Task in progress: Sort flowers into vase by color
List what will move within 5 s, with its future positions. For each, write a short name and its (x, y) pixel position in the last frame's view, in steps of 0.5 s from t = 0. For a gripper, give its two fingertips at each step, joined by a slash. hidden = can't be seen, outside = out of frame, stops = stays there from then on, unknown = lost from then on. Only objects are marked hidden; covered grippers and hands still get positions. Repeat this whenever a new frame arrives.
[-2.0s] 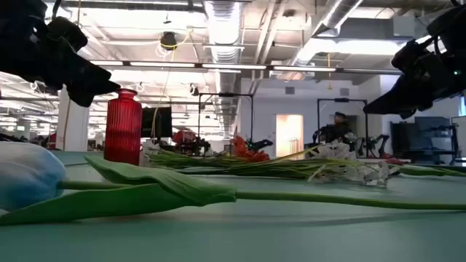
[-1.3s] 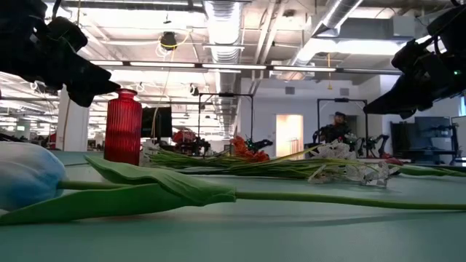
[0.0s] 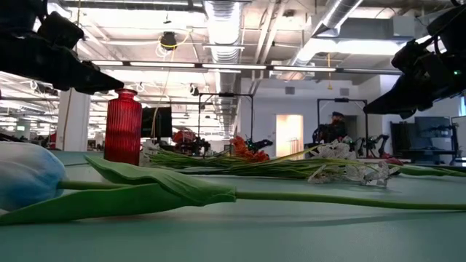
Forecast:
robot's left gripper: (123, 87)/(117, 85) (127, 75)/(122, 63) (140, 69)/(141, 61) (164, 79)/(166, 76) (170, 66)/(171, 63) (170, 69)/(172, 68) stops
robot's right gripper: (363, 110)/(363, 111) (363, 108)/(362, 109) (355, 80)/(355, 82) (343, 114)/(344, 115) (341, 151)/(345, 150) (332, 163)/(335, 160) (329, 164)/(331, 160) (323, 173)/(324, 168) (322, 162)/(323, 161) (313, 134)/(313, 134) (317, 156)/(320, 156)

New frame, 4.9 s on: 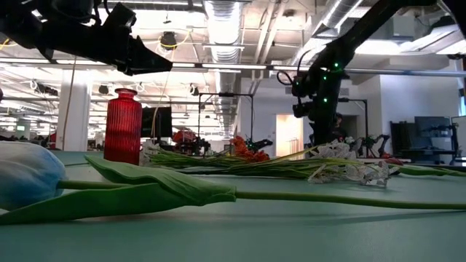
pale blue flower with green stem: hidden hidden (313, 154) (326, 68) (334, 17) hidden hidden hidden hidden hidden hidden
robot's left gripper: (171, 69)/(172, 67) (171, 69)/(172, 67) (171, 68)/(173, 66) (173, 62)/(174, 60) (173, 60)/(175, 58) (174, 57)/(175, 53) (173, 57)/(176, 50) (173, 58)/(176, 49) (172, 63)/(175, 55) stops
robot's right gripper: (315, 151)/(317, 151) (324, 171)/(324, 168) (321, 155)/(321, 155) (294, 65)/(294, 65) outside outside outside outside outside outside outside

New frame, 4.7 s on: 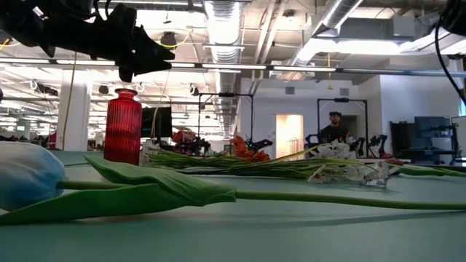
robot's left gripper: (172, 66)/(175, 58) (172, 65)/(175, 57) (170, 75)/(172, 68) (169, 75)/(171, 68) (171, 70)/(171, 63) (171, 70)/(171, 63) (171, 70)/(171, 63) (172, 65)/(172, 58) (173, 63)/(172, 55) stops
robot's right gripper: outside outside outside/(423, 13) (348, 28)/(346, 46) (295, 65)/(294, 82) (261, 106)/(256, 119) (256, 122)/(244, 139) (288, 172)/(267, 177) (306, 193)/(280, 194) (291, 178)/(273, 180) (299, 205)/(283, 200)

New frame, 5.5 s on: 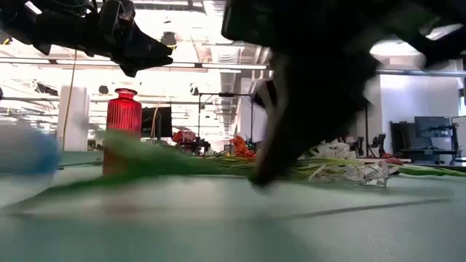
robot's left gripper: (173, 62)/(172, 54) (172, 63)/(172, 55) (172, 64)/(172, 55) (174, 55)/(174, 42) outside outside outside outside outside outside outside
robot's right gripper: (256, 160)/(255, 161) outside outside outside outside outside outside outside outside outside outside

